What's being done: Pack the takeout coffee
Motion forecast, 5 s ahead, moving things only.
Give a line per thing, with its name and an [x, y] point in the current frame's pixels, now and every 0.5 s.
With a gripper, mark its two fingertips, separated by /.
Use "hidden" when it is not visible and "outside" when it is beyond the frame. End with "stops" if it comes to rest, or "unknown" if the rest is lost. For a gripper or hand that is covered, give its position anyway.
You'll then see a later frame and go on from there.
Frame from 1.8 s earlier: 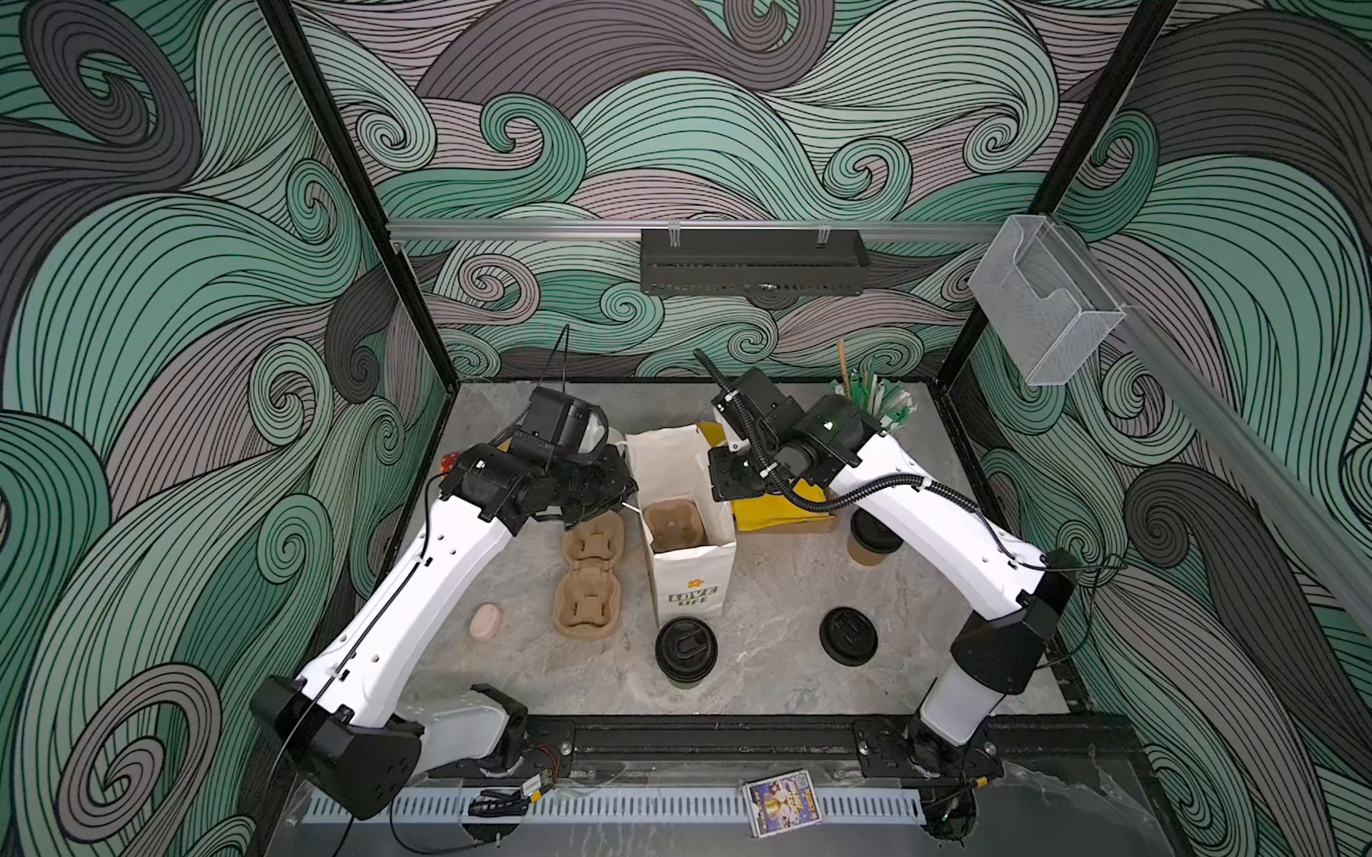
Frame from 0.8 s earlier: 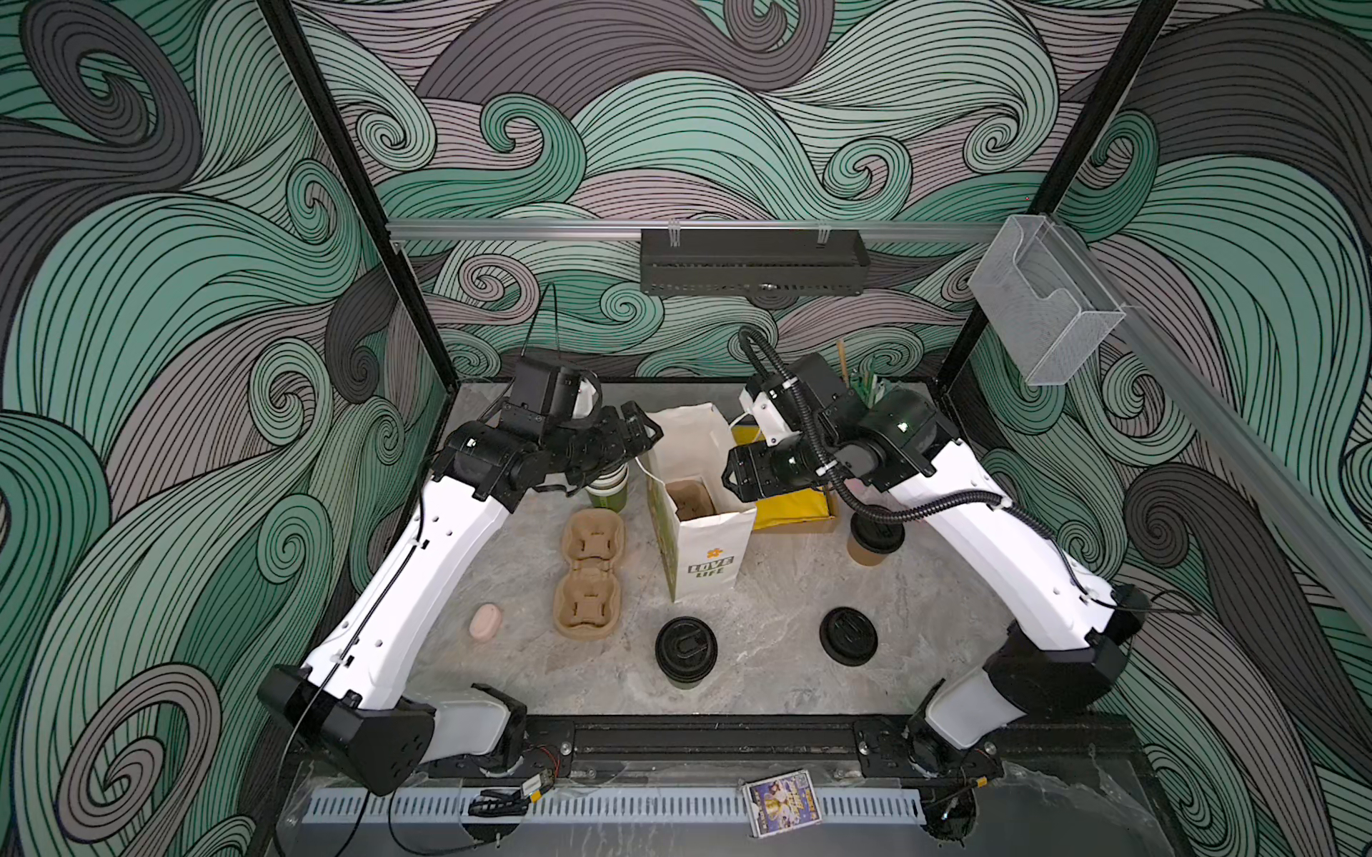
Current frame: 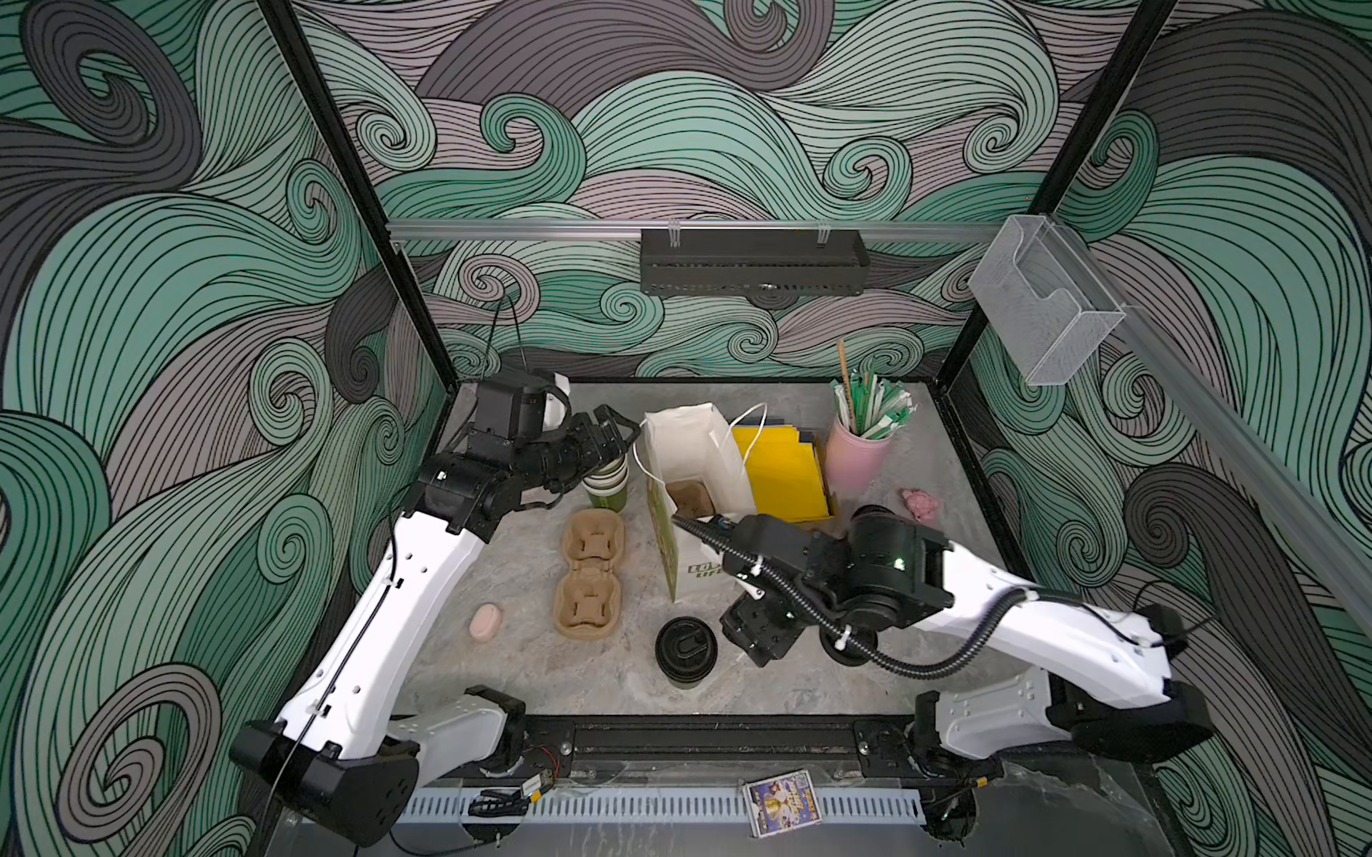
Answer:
robot's left gripper: [600, 455]/[638, 428] [583, 490]/[620, 464] [568, 499]/[603, 469] [565, 503]/[600, 472] [565, 503]/[600, 472] [565, 504]/[600, 472] [564, 504]/[599, 472] [542, 522]/[579, 491] [565, 591]/[602, 573] [598, 615]/[626, 602] [601, 609]/[628, 597]
robot's right gripper: [729, 633]/[765, 592] [683, 654]/[733, 619] [666, 668]/[715, 640] [668, 659]/[714, 638] [669, 660]/[714, 640] [667, 658]/[714, 637] [667, 663]/[715, 631] [695, 680]/[701, 615] [707, 659]/[735, 620] [661, 661]/[701, 628] [665, 665]/[709, 629]

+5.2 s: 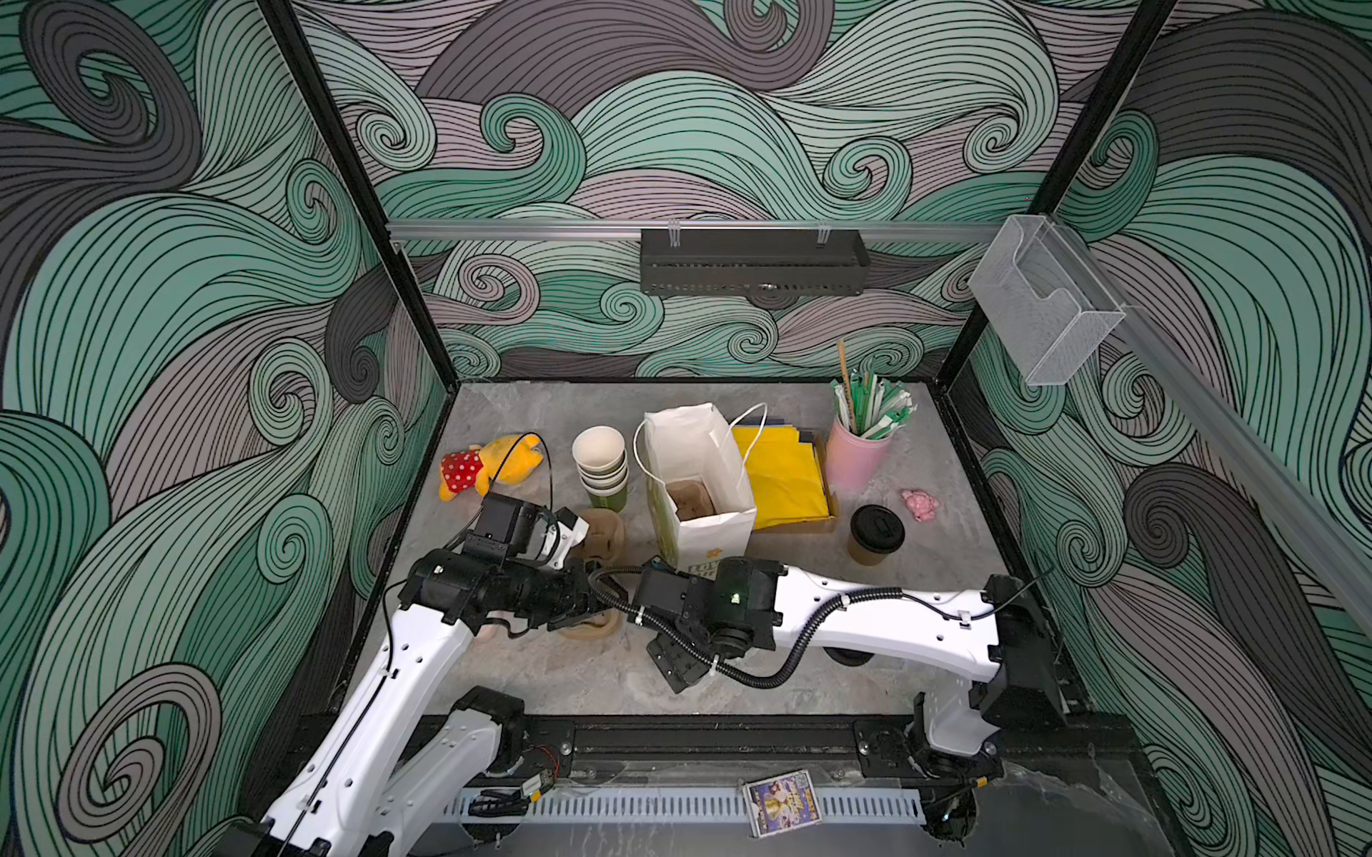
robot's left gripper: [601, 608]/[627, 597] [601, 608]/[626, 598] [602, 607]/[625, 598] [602, 607]/[625, 598] [602, 609]/[625, 600] [602, 609]/[625, 600] [603, 614]/[627, 605] [635, 646]/[665, 643] [647, 650]/[671, 649] stops
robot's right gripper: [667, 665]/[711, 631] [665, 665]/[706, 632] [672, 667]/[709, 638] [673, 670]/[708, 641] [671, 671]/[708, 640] [667, 671]/[710, 634] [696, 661]/[736, 628] [698, 679]/[741, 660] [692, 677]/[734, 663] [686, 681]/[729, 671] [738, 700]/[783, 685]

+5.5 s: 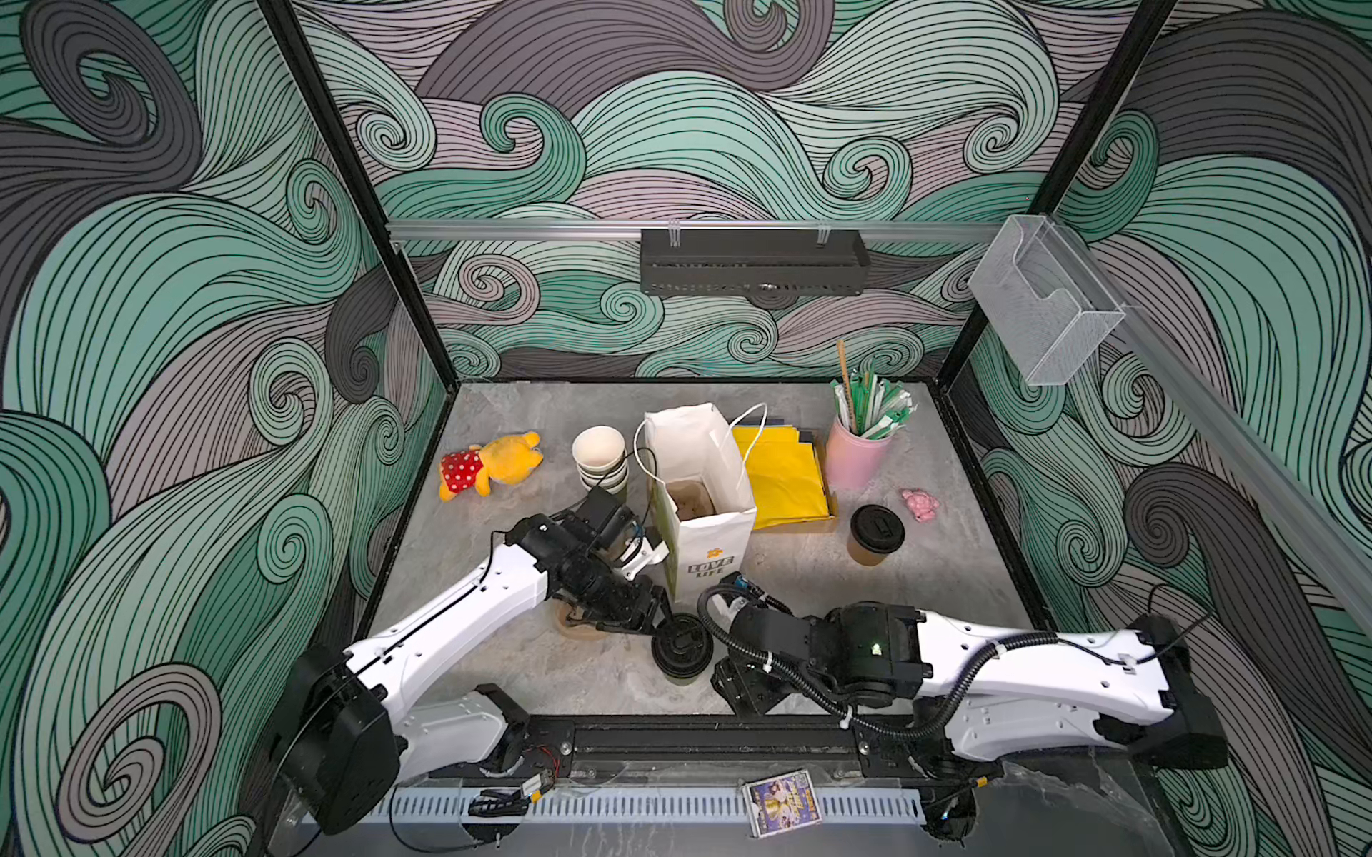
green coffee cup with black lid: [682, 649] [682, 649] [682, 649] [682, 649] [682, 649] [682, 649] [682, 649] [682, 649] [687, 653] [705, 653] [726, 597]
robot's left gripper: [648, 633]/[676, 635] [618, 592]/[652, 599] [522, 575]/[564, 558] [505, 582]/[544, 557] [503, 581]/[542, 556] [503, 581]/[542, 556] [503, 581]/[542, 556] [503, 581]/[541, 557] [502, 580]/[540, 556] [499, 562]/[540, 539] [566, 488]/[610, 473]
robot's right gripper: [714, 684]/[754, 658] [706, 681]/[720, 621] [690, 670]/[684, 614] [688, 671]/[680, 618] [685, 670]/[676, 616] [689, 668]/[678, 611] [691, 667]/[681, 617] [692, 666]/[682, 616] [691, 667]/[683, 622] [709, 678]/[714, 627] [729, 611]/[768, 577]

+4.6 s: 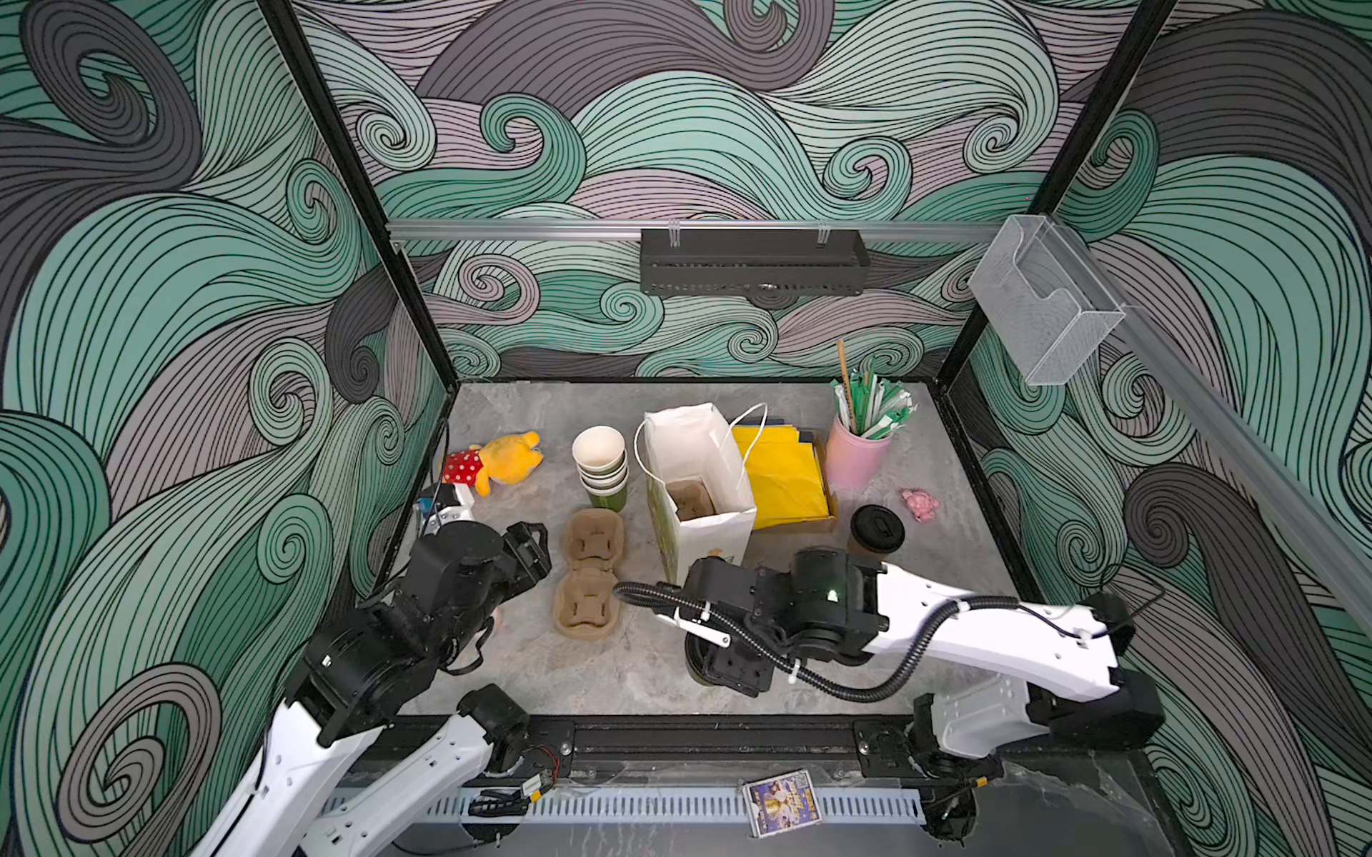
white paper bag: [699, 501] [699, 501] [699, 501] [696, 506] [690, 518] [683, 524] stops
green coffee cup with black lid: [710, 653] [730, 581] [737, 509] [727, 472] [723, 468] [706, 490] [690, 512] hidden hidden hidden hidden
robot's left gripper: [504, 550]/[545, 528] [582, 474]/[626, 459] [619, 453]/[647, 440] [649, 464]/[652, 462] [653, 480]/[654, 480] [657, 510]/[658, 509] [622, 510]/[647, 491] [617, 500]/[629, 490] [624, 503]/[626, 503] stops
robot's right gripper: [714, 671]/[727, 621] [731, 601]/[771, 569] [744, 500]/[790, 484] [730, 463]/[775, 451] [715, 462]/[758, 451] [694, 485]/[736, 472] [675, 510]/[716, 497] [675, 521]/[714, 508] [674, 530]/[713, 517] [671, 537]/[709, 523] [668, 545]/[705, 531]

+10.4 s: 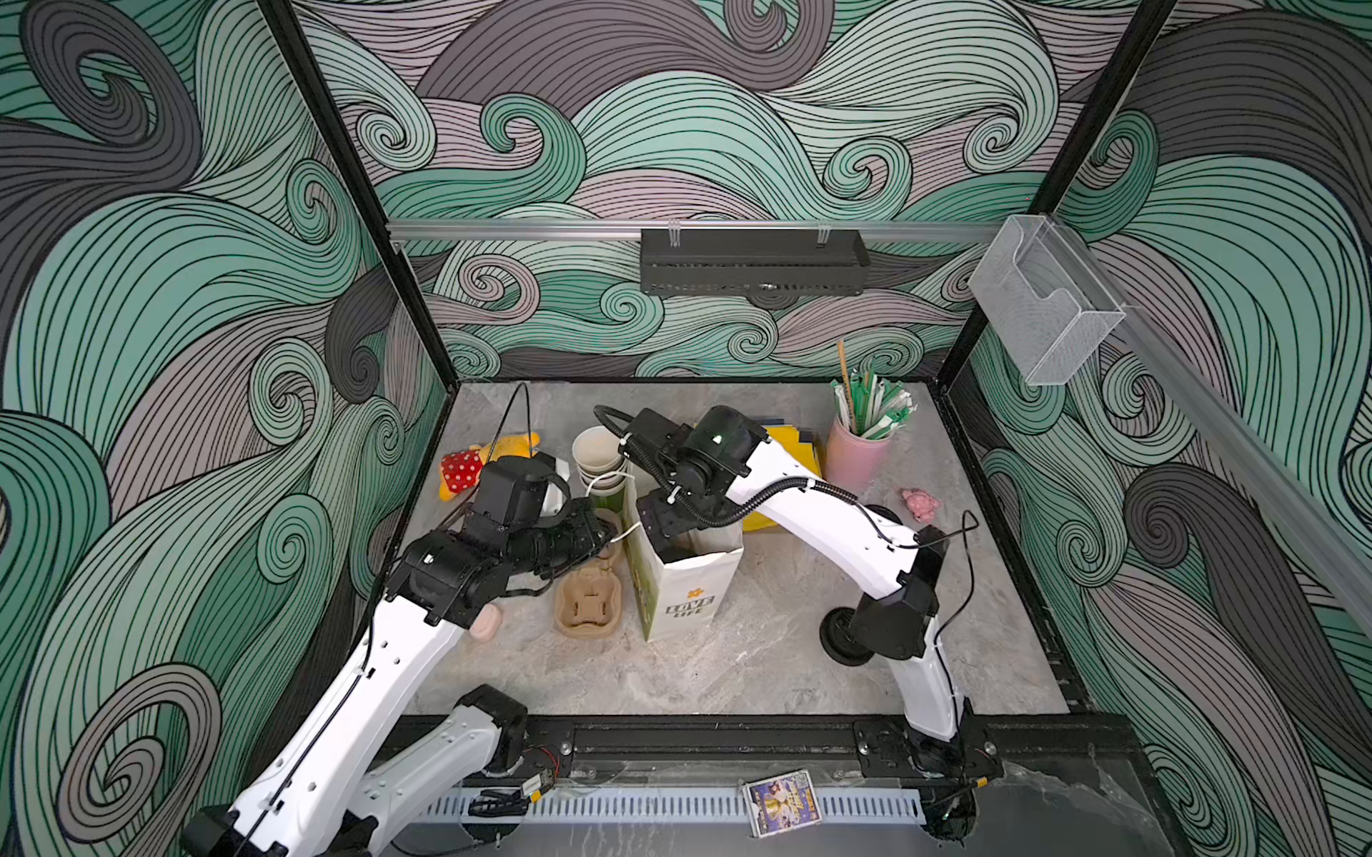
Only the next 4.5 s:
green coffee cup with black lid: hidden hidden [669, 574] [671, 574] [681, 574] [699, 574] [699, 574] [697, 575] [700, 582] [703, 589]
robot's left gripper: [614, 531]/[615, 530] [609, 535]/[618, 529] [553, 510]/[592, 490] [550, 454]/[596, 441] [573, 436]/[619, 434] [627, 440]/[663, 453] [641, 452]/[656, 460] [649, 469]/[651, 470] [647, 472]/[648, 473] [645, 484]/[653, 485]
robot's right gripper: [658, 533]/[713, 514] [636, 504]/[683, 484] [704, 539]/[748, 526] [707, 526]/[721, 523] [727, 527]/[728, 527] [726, 528]/[769, 516] [768, 557]/[803, 564] [729, 548]/[772, 573] [728, 554]/[759, 572] [760, 570]/[767, 573]

